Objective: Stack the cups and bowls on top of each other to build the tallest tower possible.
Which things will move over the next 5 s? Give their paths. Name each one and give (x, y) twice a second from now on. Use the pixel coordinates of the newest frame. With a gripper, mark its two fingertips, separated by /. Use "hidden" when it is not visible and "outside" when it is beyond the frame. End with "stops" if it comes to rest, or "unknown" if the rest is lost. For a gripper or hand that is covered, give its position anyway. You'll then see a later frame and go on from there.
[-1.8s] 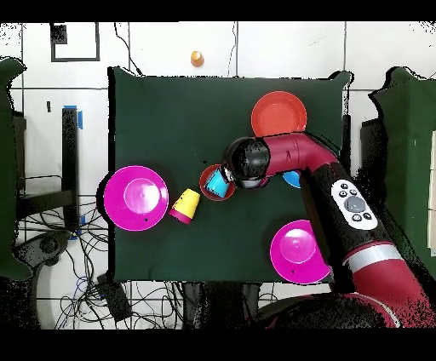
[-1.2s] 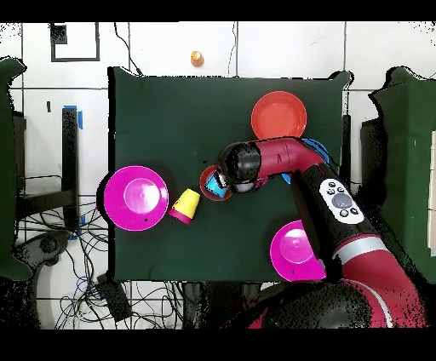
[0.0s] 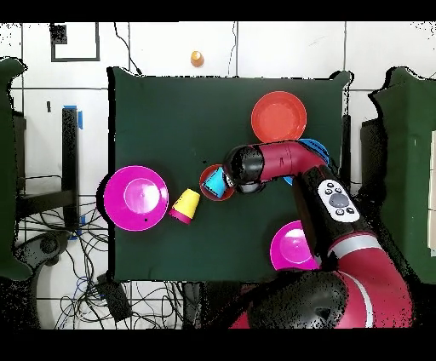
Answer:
small red bowl: (217, 183) (216, 182) (223, 178) (225, 173) (228, 166) (230, 153) (230, 145) (239, 139) (255, 164) (249, 164) (247, 166)
light blue cup: (217, 182) (216, 180) (223, 177) (225, 172) (228, 164) (231, 152) (230, 144) (239, 137) (256, 161) (250, 161) (248, 163)
gripper: (233, 182)/(245, 177) (230, 180)/(242, 176) (239, 173)/(242, 172) (242, 168)/(242, 168) (246, 160)/(246, 160) (251, 148)/(251, 148) (252, 142)/(252, 142) (263, 136)/(263, 136) (279, 156)/(279, 156) (273, 154)/(273, 154) (268, 151)/(268, 151)

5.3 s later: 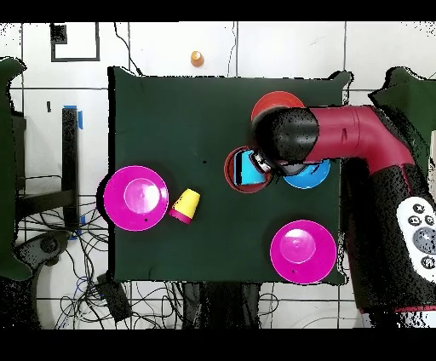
small red bowl: (247, 170) (251, 180) (246, 162) (246, 147) (258, 147) (278, 149) (282, 154) (281, 157) (283, 155) (285, 150) (282, 149)
light blue cup: (249, 167) (253, 178) (246, 160) (245, 145) (258, 145) (279, 146) (283, 151) (283, 155) (285, 152) (287, 148) (283, 148)
gripper: (269, 158)/(269, 158) (272, 166)/(272, 166) (269, 152)/(269, 152) (272, 146)/(272, 146) (289, 152)/(289, 152) (305, 155)/(305, 155) (304, 161)/(304, 161) (302, 165)/(302, 165) (304, 163)/(304, 163) (307, 158)/(307, 158) (306, 159)/(308, 160)

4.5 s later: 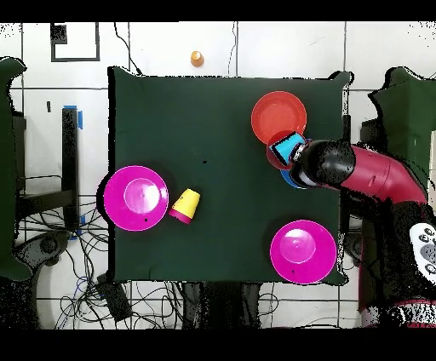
small red bowl: (285, 150) (281, 149) (277, 148) (275, 146) (275, 146) (275, 146) (275, 146) (275, 146) hidden (275, 146) (275, 146)
light blue cup: (287, 148) (283, 148) (278, 147) (275, 145) (275, 145) (275, 145) (275, 145) hidden hidden (275, 145) (275, 145)
gripper: (307, 159)/(307, 159) (305, 158)/(309, 160) (301, 156)/(313, 163) (301, 156)/(313, 163) (301, 156)/(313, 163) (304, 163)/(317, 171) (284, 155)/(298, 164) (250, 149)/(264, 157) (227, 154)/(242, 161) (234, 158)/(248, 164) (249, 158)/(263, 165)

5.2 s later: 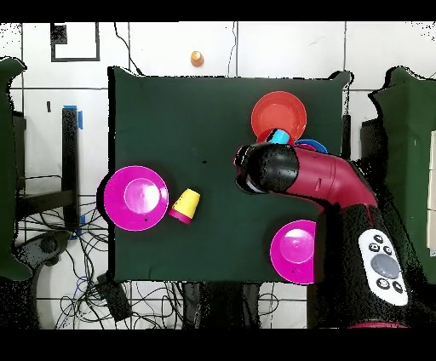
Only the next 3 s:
gripper: (251, 158)/(264, 165) (243, 164)/(255, 172) (231, 168)/(244, 175) (234, 169)/(246, 175) (238, 163)/(250, 170) (250, 164)/(264, 169) (259, 158)/(273, 163)

